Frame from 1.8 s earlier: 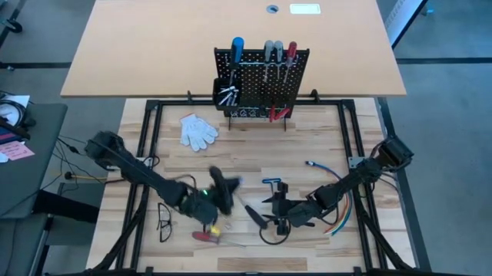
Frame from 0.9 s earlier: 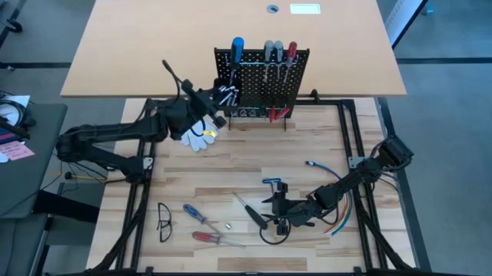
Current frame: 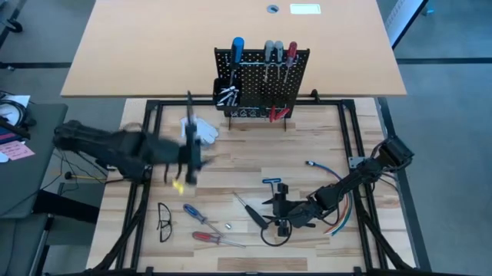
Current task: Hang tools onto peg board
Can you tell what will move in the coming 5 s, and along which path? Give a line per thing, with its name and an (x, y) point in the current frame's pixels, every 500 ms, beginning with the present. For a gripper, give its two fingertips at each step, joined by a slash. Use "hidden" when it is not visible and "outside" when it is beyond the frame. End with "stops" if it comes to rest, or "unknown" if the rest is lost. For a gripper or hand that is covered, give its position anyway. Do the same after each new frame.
robot's left gripper: (217, 143)/(217, 153) (223, 212)/(221, 219) (234, 223)/(229, 234) (231, 220)/(226, 229) (233, 221)/(230, 226) (237, 220)/(232, 227) (233, 223)/(232, 225) (240, 179)/(240, 181) (231, 111)/(232, 114) (230, 85)/(233, 88) (219, 74)/(226, 82)

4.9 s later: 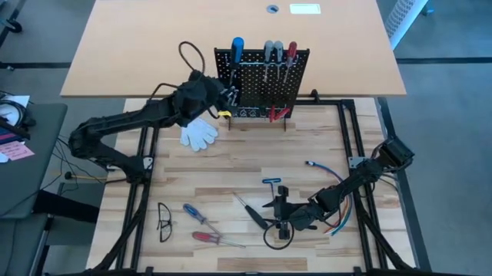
black-handled screwdriver: (252, 212) (252, 212) (252, 212) (252, 212) (254, 208) (255, 200) (250, 188) (247, 187) (246, 189) (250, 175) (257, 152)
robot's left gripper: (224, 78)/(230, 85) (205, 113)/(210, 122) (220, 191)/(220, 198) (247, 203)/(245, 212) (244, 197)/(241, 205) (247, 201)/(247, 202) (246, 187)/(246, 188) (243, 190)/(243, 191) (242, 190)/(242, 191) (242, 190)/(242, 191) (227, 179)/(229, 189)
robot's right gripper: (263, 219)/(263, 207) (264, 221)/(264, 209) (275, 234)/(272, 220) (274, 237)/(271, 223) (274, 236)/(271, 222) (274, 231)/(272, 217) (278, 207)/(281, 195) (256, 195)/(258, 182) (252, 188)/(253, 177) (250, 186)/(250, 179) (253, 150)/(257, 143)

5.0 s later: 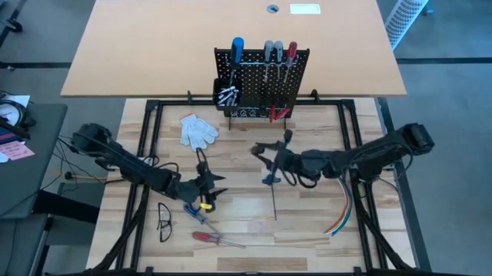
black-handled screwdriver: (257, 152) (259, 122) (259, 104) (256, 105) (254, 106) stops
blue T-handle hex key: (273, 194) (273, 194) (273, 194) (273, 194) (273, 194) (273, 194) (273, 194) (273, 194) (270, 195) (262, 196) (256, 196)
robot's right gripper: (253, 150)/(257, 143) (254, 113)/(258, 107) (257, 102)/(261, 97) (253, 104)/(257, 99) (251, 105)/(255, 100) (248, 111)/(253, 104) (249, 110)/(257, 98) (265, 171)/(266, 157) (273, 185)/(274, 176) (268, 185)/(268, 184) (257, 184)/(257, 183)

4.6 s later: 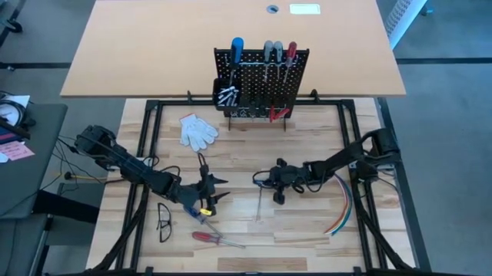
blue T-handle hex key: (261, 196) (255, 196) (251, 196) (247, 194) (243, 193) (241, 192) stops
robot's left gripper: (229, 183)/(231, 192) (231, 186)/(231, 195) (240, 196)/(240, 205) (240, 195)/(240, 204) (238, 195)/(238, 204) (232, 190)/(233, 198) (233, 192)/(233, 197) (233, 191)/(233, 194) (235, 186)/(236, 193) (242, 186)/(243, 194) (241, 189)/(241, 191)
robot's right gripper: (265, 185)/(265, 185) (256, 185)/(256, 185) (253, 193)/(252, 186) (254, 198)/(252, 193) (250, 192)/(250, 191) (248, 190)/(248, 190) (244, 189)/(244, 189) (243, 190)/(243, 190) (242, 186)/(242, 186) (253, 194)/(252, 190) (261, 216)/(259, 211)

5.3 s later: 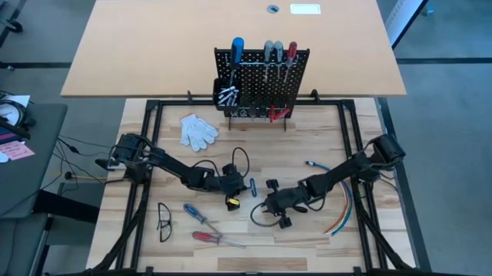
robot's right gripper: (262, 212)/(261, 207) (258, 193)/(258, 188) (256, 198)/(256, 194) (256, 199)/(256, 194) (256, 203)/(255, 194) (253, 203)/(252, 193) (253, 203)/(252, 194) (253, 203)/(252, 194) (253, 202)/(252, 193) (253, 202)/(251, 192) (257, 211)/(254, 202)

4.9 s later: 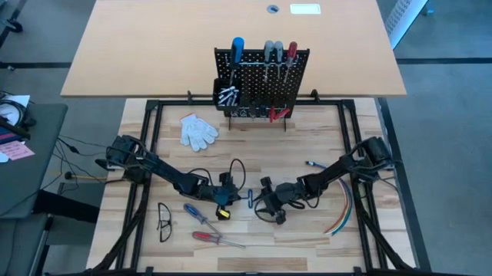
robot's left gripper: (239, 199)/(239, 199) (240, 199)/(240, 199) (240, 200)/(240, 200) (234, 194)/(234, 200) (232, 189)/(232, 194) (238, 195)/(238, 200) (235, 198)/(235, 200) (236, 201)/(236, 201) (237, 205)/(237, 205) stops

